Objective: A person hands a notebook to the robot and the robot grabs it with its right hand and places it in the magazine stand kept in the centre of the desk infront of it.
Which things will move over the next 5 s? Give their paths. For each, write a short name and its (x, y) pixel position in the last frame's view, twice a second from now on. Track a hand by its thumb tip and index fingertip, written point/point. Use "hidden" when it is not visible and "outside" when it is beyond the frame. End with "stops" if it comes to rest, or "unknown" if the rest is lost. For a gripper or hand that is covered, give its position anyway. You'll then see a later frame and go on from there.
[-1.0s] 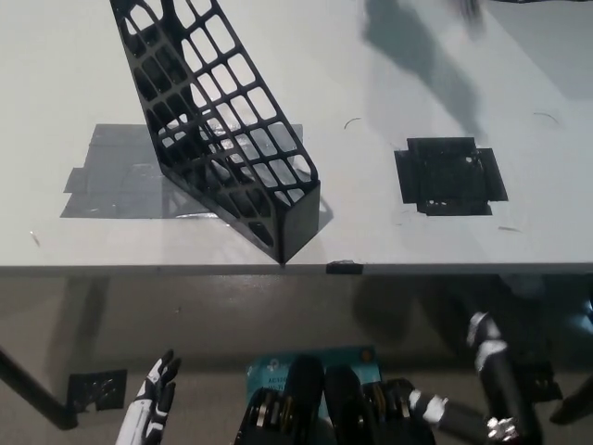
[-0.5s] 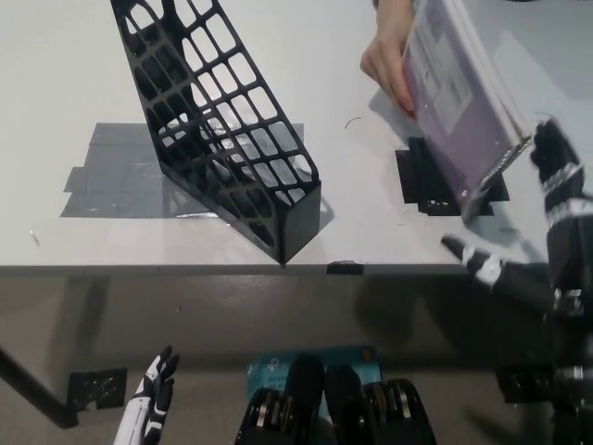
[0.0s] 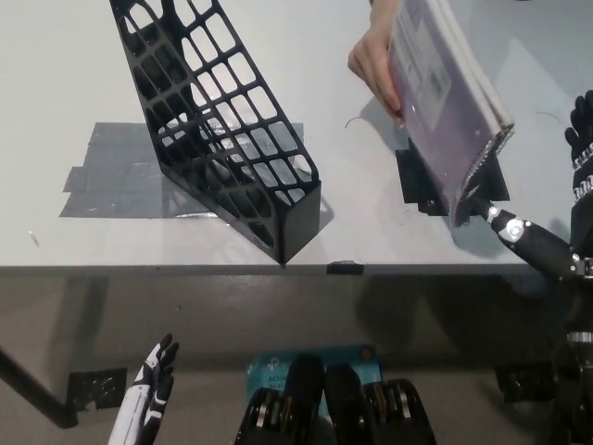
purple spiral notebook: (446, 98) (459, 94) (452, 86) (432, 83) (422, 95) (421, 81) (433, 42) (411, 11) (358, 22) (332, 14) (306, 4)
left white robot hand: (170, 375)/(170, 335) (175, 370)/(173, 329) (176, 373)/(174, 331) (176, 373)/(174, 330) (174, 371)/(173, 328) (173, 372)/(170, 331) (173, 372)/(170, 334) (172, 372)/(170, 334) (172, 369)/(170, 329) (172, 365)/(170, 325) (170, 357)/(169, 316)
right black robot hand: (465, 198)/(590, 92) (441, 160)/(542, 68) (404, 134)/(486, 78) (400, 109)/(446, 75) (402, 99)/(447, 71) (424, 62)/(467, 47) (455, 18)/(501, 13) (445, 0)/(493, 0) (376, 0)/(424, 0) (351, 0)/(398, 0) (327, 0)/(373, 0)
human hand: (415, 70)/(400, 110) (418, 64)/(405, 103) (407, 60)/(395, 101) (379, 62)/(370, 102) (360, 61)/(348, 101) (338, 42)/(322, 79) outside outside outside outside outside

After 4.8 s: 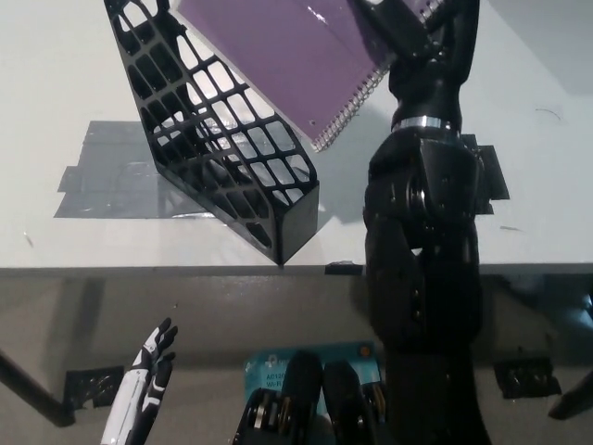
purple spiral notebook: (315, 5) (294, 3) (274, 11) (254, 18) (235, 28) (223, 70) (219, 83) (217, 89) (212, 105) stops
left white robot hand: (170, 360)/(169, 319) (170, 354)/(170, 311) (172, 345)/(171, 301) (173, 338)/(172, 294) (175, 330)/(175, 284) (178, 326)/(177, 279) (179, 322)/(180, 276) (181, 320)/(182, 272) stops
right black robot hand: (336, 0)/(384, 0) (313, 0)/(358, 0) (288, 0)/(333, 0) (264, 0)/(309, 0) (240, 0)/(288, 0) (224, 0)/(295, 0) (208, 11)/(295, 0) (191, 28)/(284, 0) (267, 6)/(371, 0) outside (461, 85)/(591, 14)

